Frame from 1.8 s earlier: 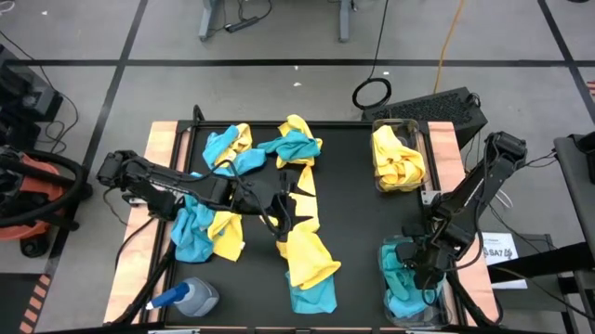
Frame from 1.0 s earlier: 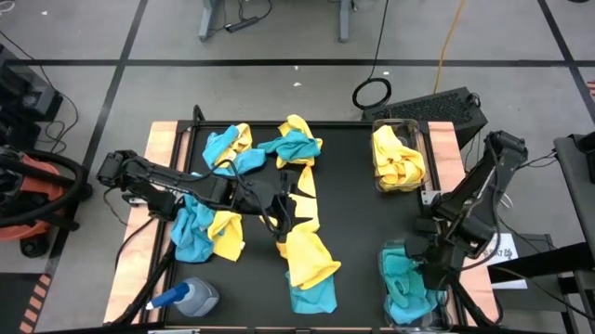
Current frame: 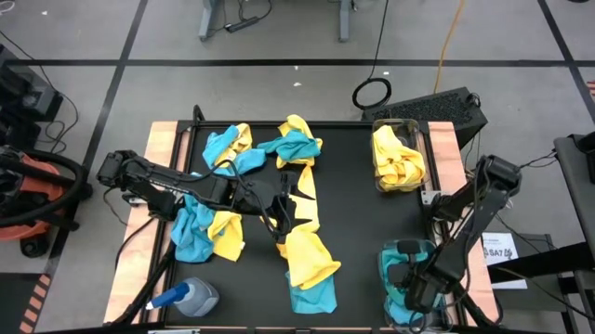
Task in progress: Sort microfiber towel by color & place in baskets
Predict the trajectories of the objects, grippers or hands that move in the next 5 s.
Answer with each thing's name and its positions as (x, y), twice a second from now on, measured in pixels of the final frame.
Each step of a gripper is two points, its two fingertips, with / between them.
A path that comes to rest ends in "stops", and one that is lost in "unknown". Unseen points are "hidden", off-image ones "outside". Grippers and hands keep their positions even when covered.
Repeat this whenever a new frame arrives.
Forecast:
yellow microfiber towel: (308, 258) (308, 258) (308, 258) (308, 258) (308, 258) (308, 258) (308, 258) (309, 258) (312, 259) (314, 255) (313, 241)
robot's left gripper: (315, 199)/(312, 219) (315, 197)/(312, 217) (315, 198)/(312, 218) (292, 189)/(289, 209) (254, 178)/(256, 195) (246, 203)/(247, 219) (284, 233)/(278, 250) (306, 249)/(296, 265) (316, 254)/(309, 266) (313, 253)/(313, 253) (315, 230)/(315, 231)
robot's right gripper: (399, 277)/(399, 277) (399, 281)/(399, 281) (399, 286)/(397, 280) (391, 283)/(387, 272) (362, 261)/(360, 250) (351, 256)/(350, 246) (347, 254)/(346, 243) (346, 253)/(345, 242) (346, 252)/(345, 241) (346, 252)/(345, 242) (336, 256)/(336, 238)

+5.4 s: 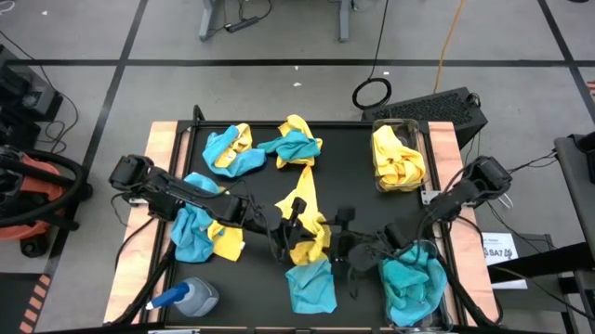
yellow microfiber towel: (310, 242) (308, 245) (308, 240) (333, 192) (360, 160) (375, 152) (390, 144) (390, 148) stops
robot's left gripper: (317, 239)/(317, 239) (318, 247)/(318, 247) (321, 238)/(316, 249) (308, 216)/(304, 237) (293, 221)/(288, 240) (293, 222)/(289, 242) (291, 223)/(286, 242) (291, 223)/(286, 242) (291, 222)/(286, 242) (291, 218)/(288, 237) (293, 211)/(290, 230)
robot's right gripper: (315, 243)/(318, 223) (302, 243)/(303, 225) (302, 230)/(303, 229) (337, 181)/(337, 180) (389, 131)/(389, 130) (402, 128)/(403, 128) (396, 146)/(396, 146) (393, 159)/(394, 158) (392, 158)/(400, 151) (399, 157)/(410, 148) (403, 158)/(408, 152)

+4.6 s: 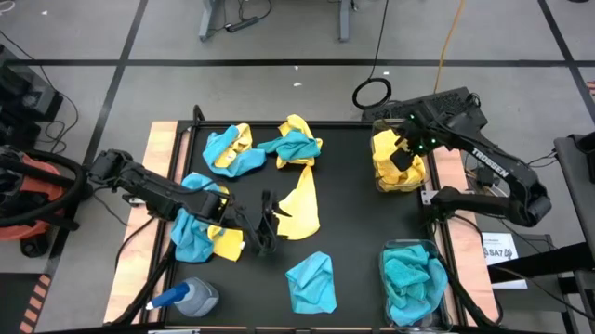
robot's left gripper: (292, 216)/(288, 236) (294, 210)/(291, 229) (299, 208)/(297, 228) (333, 188)/(333, 208) (337, 188)/(336, 207) (326, 203)/(323, 220) (325, 208)/(322, 225) (322, 215)/(317, 233) (305, 210)/(301, 227) (297, 211)/(293, 227) (297, 208)/(294, 224)
robot's right gripper: (396, 158)/(407, 149) (405, 163)/(410, 158) (417, 173)/(420, 169) (414, 175)/(420, 167) (404, 162)/(409, 155) (386, 165)/(388, 156) (394, 157)/(395, 153) (395, 165)/(396, 164) (394, 168)/(395, 166) (396, 165)/(400, 157) (384, 161)/(389, 150)

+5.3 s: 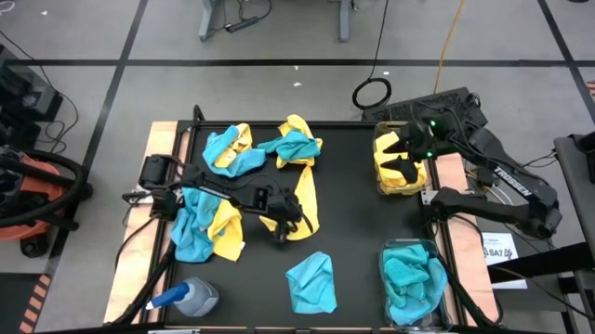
yellow microfiber towel: (296, 210) (297, 212) (297, 214) (305, 209) (309, 202) (304, 196) (306, 196) (315, 194) (350, 159) (385, 130) (395, 133)
robot's left gripper: (297, 213)/(294, 229) (296, 218)/(293, 231) (296, 227)/(295, 228) (306, 213)/(306, 213) (312, 203)/(312, 204) (314, 203)/(314, 203) (318, 206)/(318, 207) (313, 204)/(310, 215) (304, 206)/(303, 225) (302, 222)/(300, 241) (302, 227)/(298, 245)
robot's right gripper: (380, 165)/(382, 153) (375, 171)/(376, 157) (370, 180)/(370, 166) (346, 195)/(344, 179) (323, 205)/(322, 190) (319, 212)/(319, 196) (317, 210)/(317, 201) (326, 207)/(326, 207) (363, 165)/(363, 165) (400, 137)/(401, 137) (403, 147)/(404, 146)

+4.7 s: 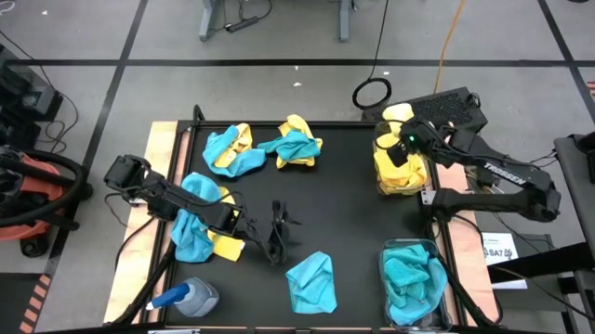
yellow microfiber towel: (396, 125) (394, 138) (395, 141) stops
teal microfiber towel: (312, 284) (312, 284) (312, 284) (312, 284) (312, 284) (312, 284) (312, 284) (312, 284) (312, 284) (312, 284) (318, 261)
robot's left gripper: (302, 226)/(299, 244) (301, 227)/(298, 245) (300, 227)/(297, 246) (300, 227)/(297, 246) (299, 227)/(296, 246) (301, 234)/(296, 252) (301, 257)/(291, 274) (304, 266)/(294, 283) (311, 271)/(300, 287) (315, 277)/(305, 292) (313, 267)/(312, 268)
robot's right gripper: (406, 136)/(406, 135) (400, 152)/(401, 152) (396, 158)/(396, 158) (393, 165)/(394, 164) (392, 165)/(399, 160) (389, 160)/(399, 152) (385, 159)/(393, 150) (377, 163)/(382, 152) (370, 170)/(371, 157) (365, 185)/(364, 171) (364, 195)/(363, 180)

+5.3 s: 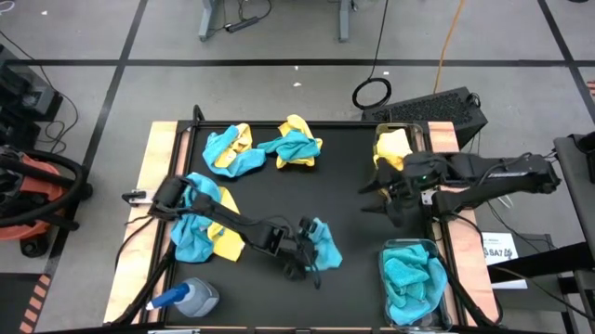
teal microfiber towel: (321, 247) (328, 227) (328, 226) (327, 224) (327, 221) (334, 220) (348, 230) (380, 271) (401, 300) (406, 310) (406, 313)
robot's left gripper: (315, 246)/(314, 248) (322, 221)/(321, 222) (322, 226)/(322, 228) (325, 222)/(324, 223) (327, 221)/(326, 226) (327, 216)/(321, 237) (319, 215)/(313, 239) (312, 220)/(306, 244) (312, 214)/(306, 237) (315, 211)/(310, 234) (317, 211)/(312, 234)
robot's right gripper: (360, 209)/(358, 193) (334, 229)/(330, 212) (323, 232)/(320, 215) (324, 233)/(322, 216) (322, 226)/(321, 215) (331, 214)/(331, 211) (358, 229)/(358, 226) (397, 271)/(397, 268) (416, 310)/(416, 307) (408, 309)/(408, 306) (409, 310)/(408, 304)

